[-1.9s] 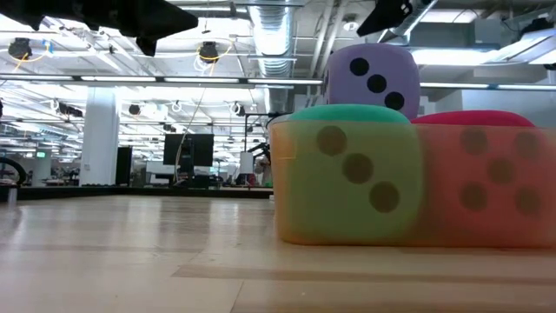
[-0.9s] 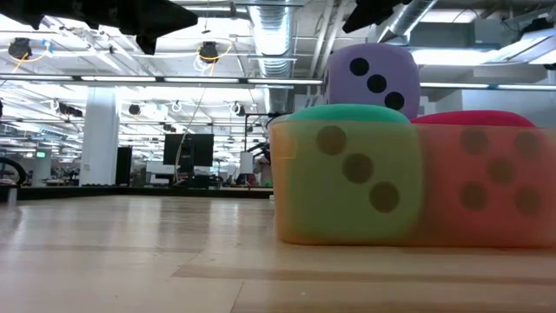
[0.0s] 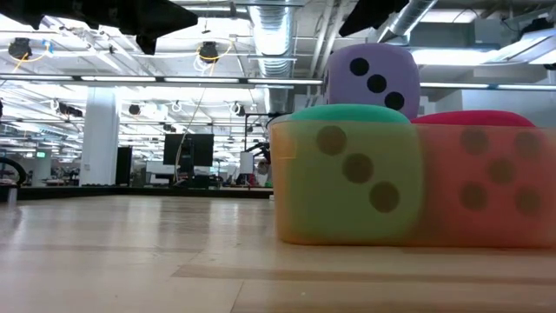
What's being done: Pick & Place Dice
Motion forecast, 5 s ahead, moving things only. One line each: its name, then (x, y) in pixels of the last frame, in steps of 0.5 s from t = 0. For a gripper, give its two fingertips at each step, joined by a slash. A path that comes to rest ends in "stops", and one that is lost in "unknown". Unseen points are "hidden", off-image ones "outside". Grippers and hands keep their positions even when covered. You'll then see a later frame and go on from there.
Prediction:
robot's left gripper: (198, 18)/(198, 18) (198, 19)/(198, 19) (197, 18)/(197, 18) (189, 20)/(189, 20) (189, 22)/(189, 22) (190, 12)/(190, 12) (170, 33)/(170, 33) (150, 33)/(150, 33) (138, 39)/(138, 39) (135, 47)/(135, 47) (145, 46)/(145, 46)
robot's right gripper: (342, 35)/(342, 35) (353, 49)/(353, 49) (347, 44)/(347, 44) (338, 60)/(338, 60) (337, 44)/(337, 44) (343, 42)/(344, 42) (368, 32)/(368, 32) (382, 21)/(382, 21) (402, 9)/(402, 9) (417, 8)/(417, 9) (440, 17)/(440, 17)

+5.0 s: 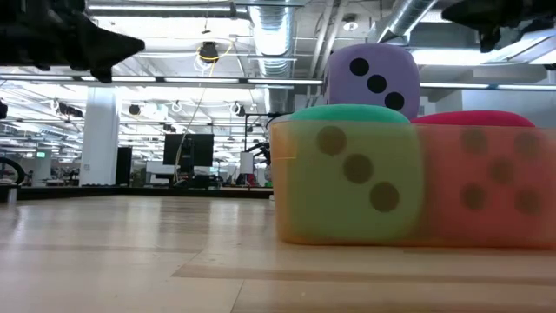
robot's left gripper: (145, 46)/(145, 46) (142, 53)/(142, 53) (145, 57)/(145, 57) stops
robot's right gripper: (440, 17)/(440, 17) (452, 7)/(452, 8) outside (456, 4)/(456, 4) (435, 40)/(435, 40) (427, 71)/(427, 71) (427, 85)/(427, 86) stops

